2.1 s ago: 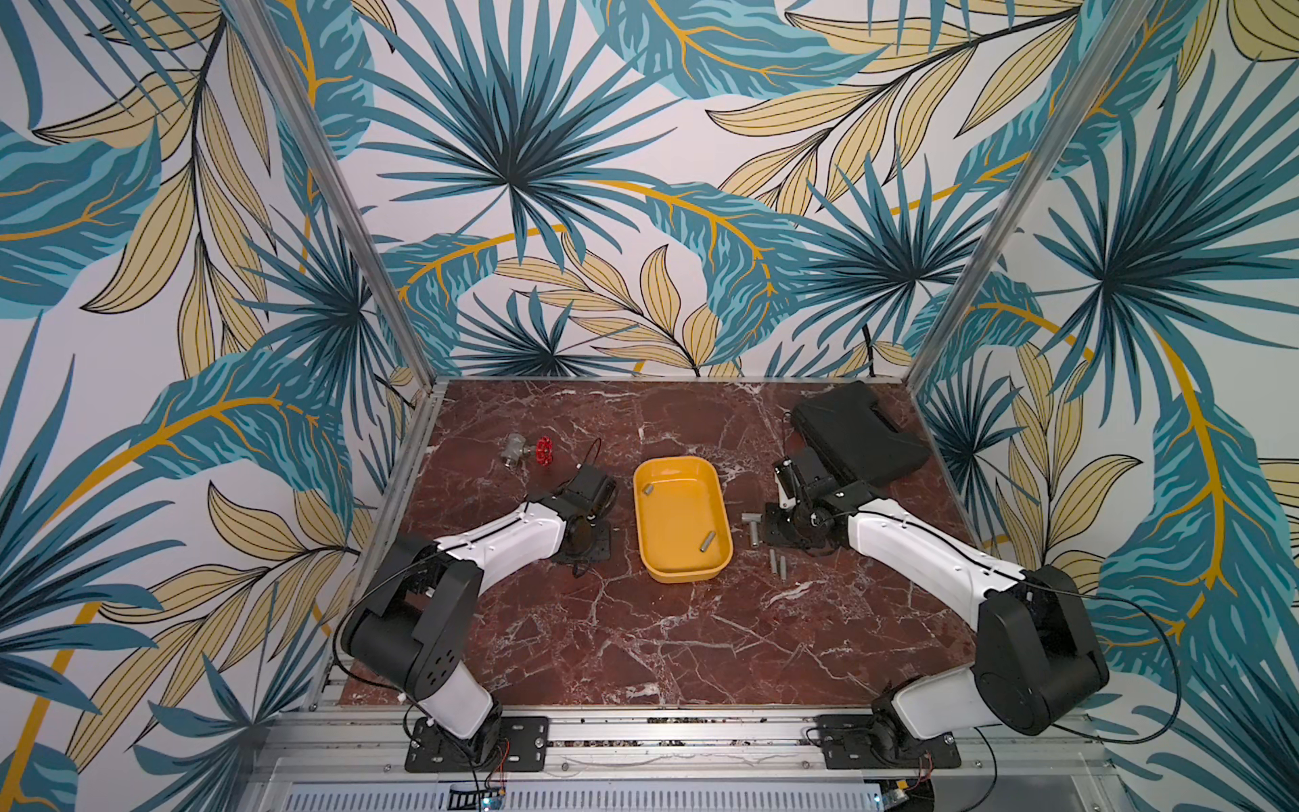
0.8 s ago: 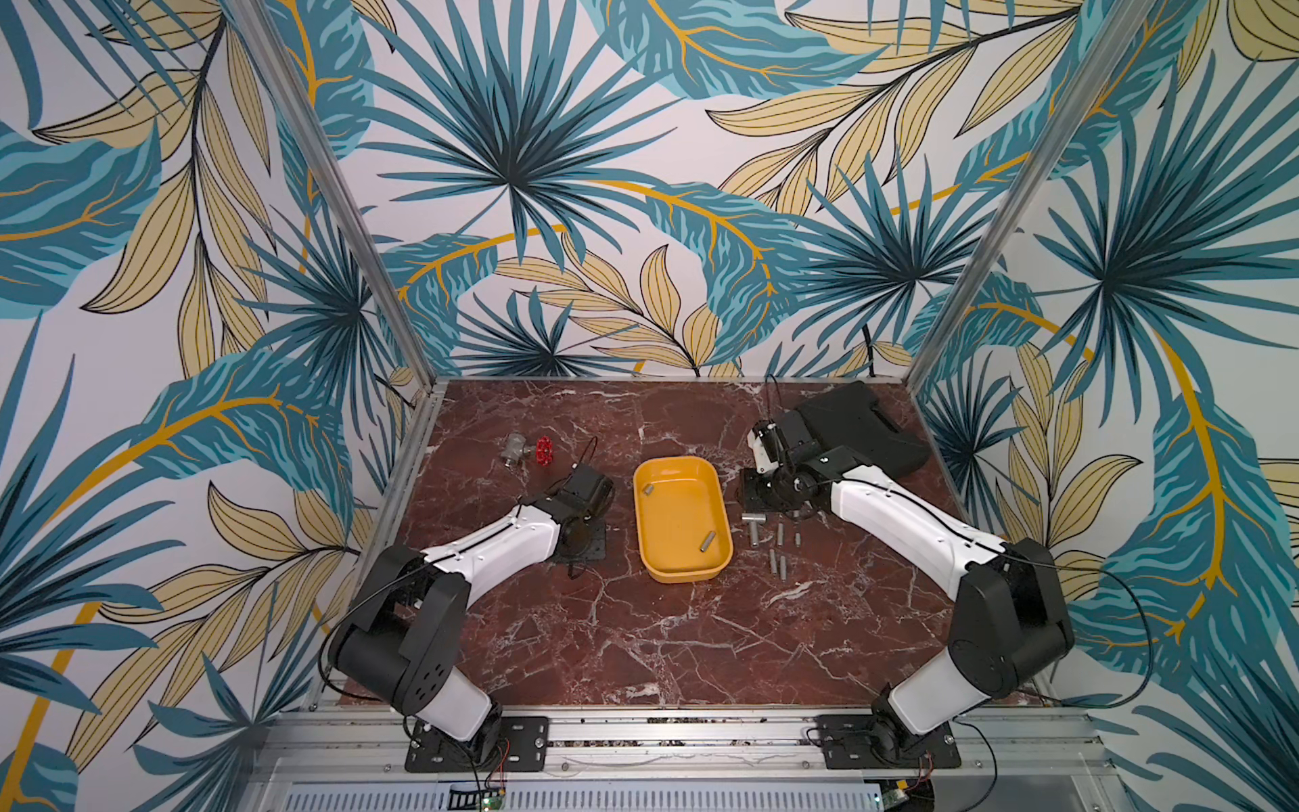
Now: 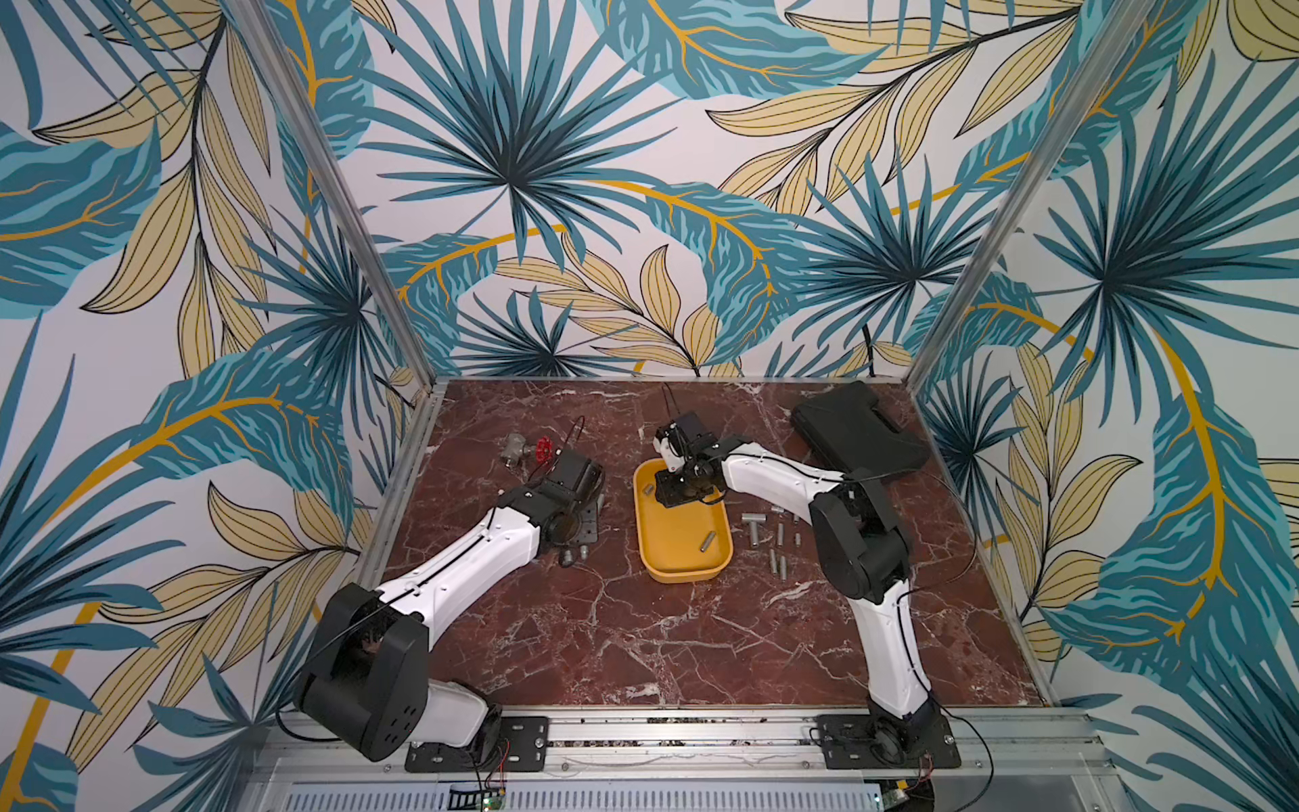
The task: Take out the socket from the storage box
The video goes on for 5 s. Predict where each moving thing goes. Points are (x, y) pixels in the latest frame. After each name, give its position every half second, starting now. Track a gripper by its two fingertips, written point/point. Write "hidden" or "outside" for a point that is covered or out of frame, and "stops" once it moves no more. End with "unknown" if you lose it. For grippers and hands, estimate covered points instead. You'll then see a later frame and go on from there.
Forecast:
short metal socket: (647, 489) hidden hidden hidden hidden hidden hidden hidden hidden hidden (755, 573)
robot's right gripper: (660, 497)/(673, 494) (646, 495)/(660, 488) (647, 490)/(655, 486) (656, 493)/(663, 489) (710, 484)/(719, 482) (756, 541)/(766, 541) (751, 558)/(760, 558) stops

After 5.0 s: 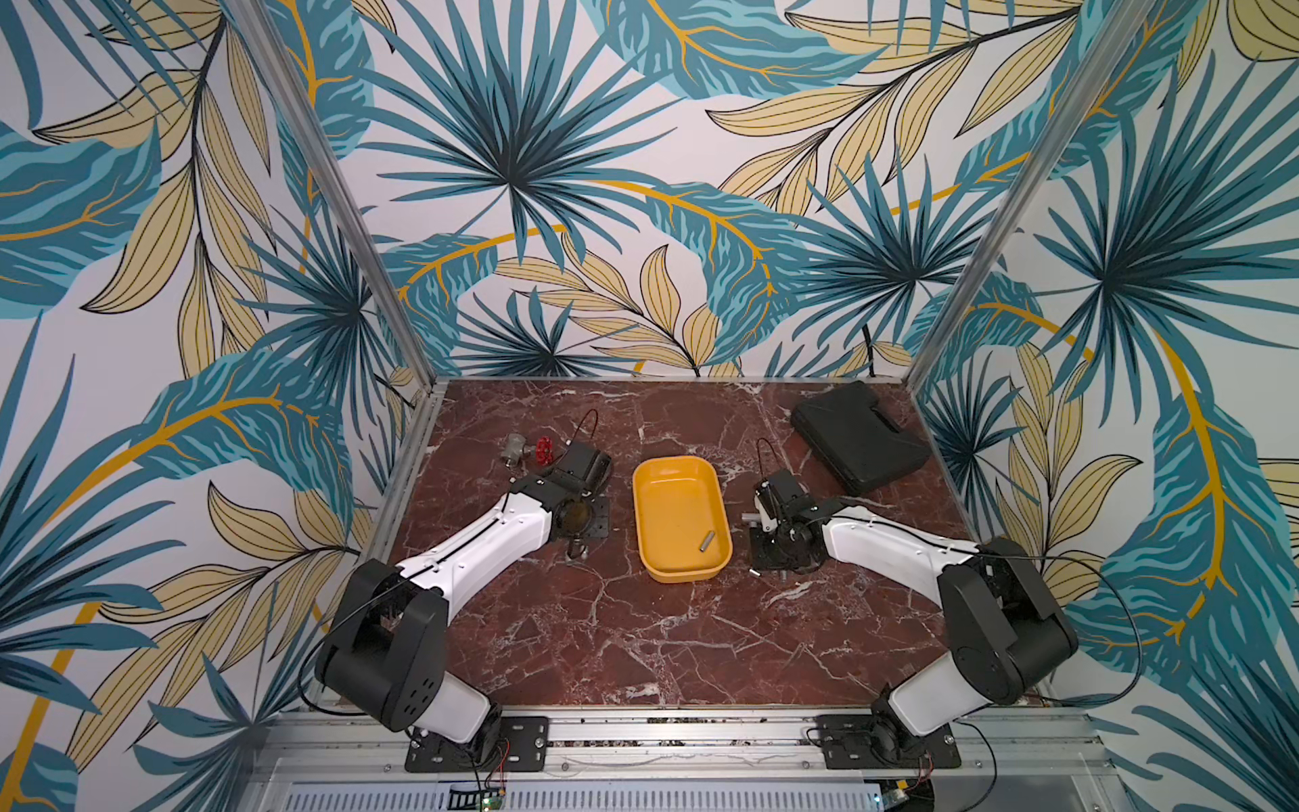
short metal socket: (755, 572) (749, 583) (741, 597) (744, 606) (747, 609) hidden hidden hidden hidden (757, 564) (757, 564)
robot's left gripper: (583, 523)/(600, 523) (608, 505)/(625, 507) (608, 507)/(625, 509) (606, 507)/(624, 510) (606, 507)/(624, 510) (606, 507)/(624, 510) (606, 507)/(624, 510) (606, 507)/(624, 510) (619, 503)/(636, 506) (651, 512)/(670, 518) (685, 530)/(702, 538)
robot's right gripper: (751, 558)/(765, 558) (750, 551)/(764, 550) (737, 587)/(750, 584) (738, 598)/(750, 596) (742, 594)/(757, 591) (739, 614)/(753, 610) (755, 606)/(761, 604) (757, 560)/(763, 560) (753, 560)/(760, 560) (751, 548)/(765, 549) (777, 519)/(793, 522)

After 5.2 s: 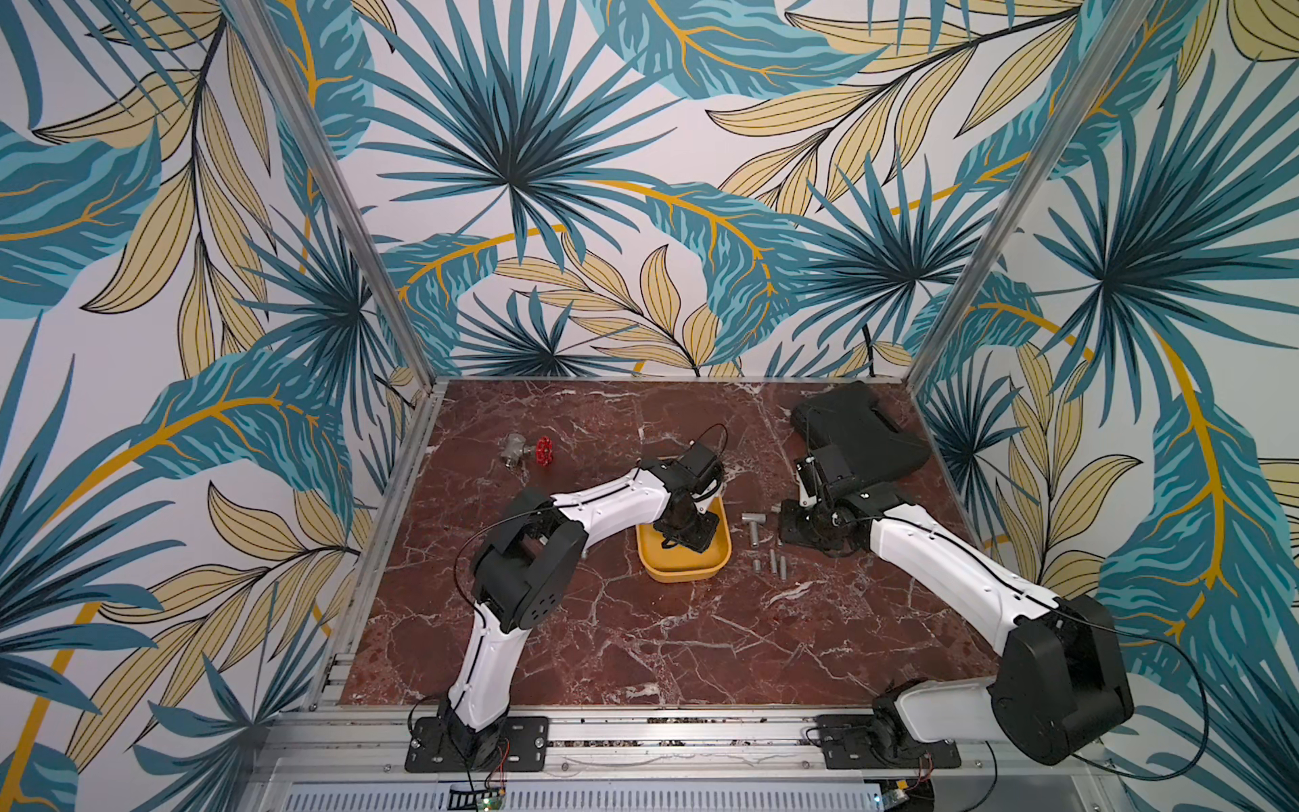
long metal socket: hidden (706, 542) hidden hidden hidden (558, 560) stops
robot's left gripper: (692, 539)/(709, 546) (699, 532)/(714, 538) (690, 527)/(696, 530) (626, 481)/(632, 483) (560, 533)/(568, 533) (554, 552)/(562, 551) (554, 553)/(566, 552) (552, 543)/(566, 541) (564, 541)/(578, 540) stops
robot's right gripper: (780, 529)/(796, 532) (782, 537)/(799, 540) (781, 539)/(797, 542) (781, 539)/(796, 542) (775, 541)/(790, 544) (774, 540)/(788, 544) (773, 540)/(788, 543) (750, 501)/(764, 503) (719, 501)/(733, 503) (709, 512)/(719, 512) (717, 524)/(718, 524)

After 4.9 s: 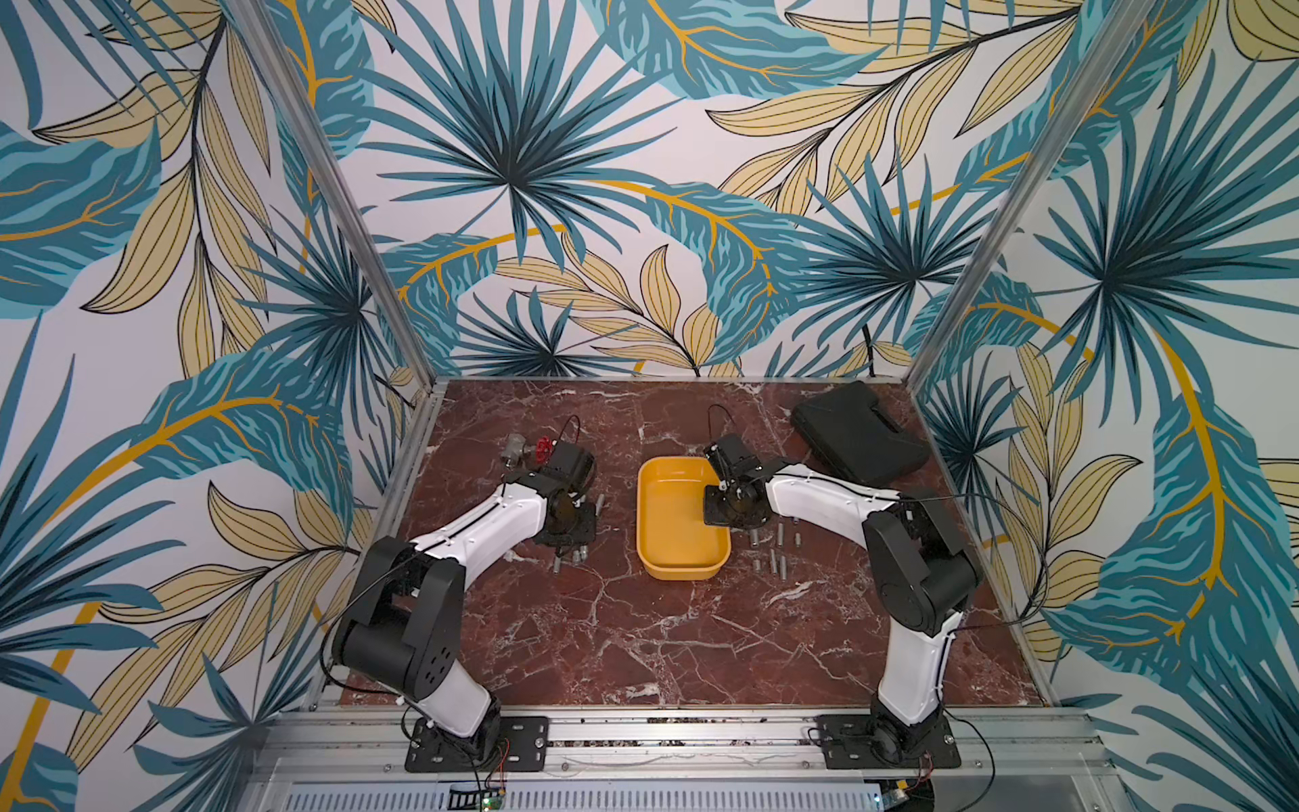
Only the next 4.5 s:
yellow plastic storage box: (684, 518) (694, 564) (690, 551) (685, 537) (682, 526) stops
robot's left gripper: (570, 536)/(585, 536) (570, 536)/(585, 535) (571, 534)/(586, 533) (571, 530)/(586, 530) (568, 527)/(585, 526) (535, 487)/(563, 486) (478, 491)/(533, 485) (476, 481)/(528, 476) stops
robot's right gripper: (718, 515)/(719, 515) (725, 563)/(726, 563) (725, 561)/(726, 561) (722, 529)/(723, 529) (712, 520)/(721, 521) (721, 484)/(743, 486) (819, 480)/(868, 487) (827, 491)/(880, 497) (830, 480)/(880, 489) (829, 477)/(879, 486)

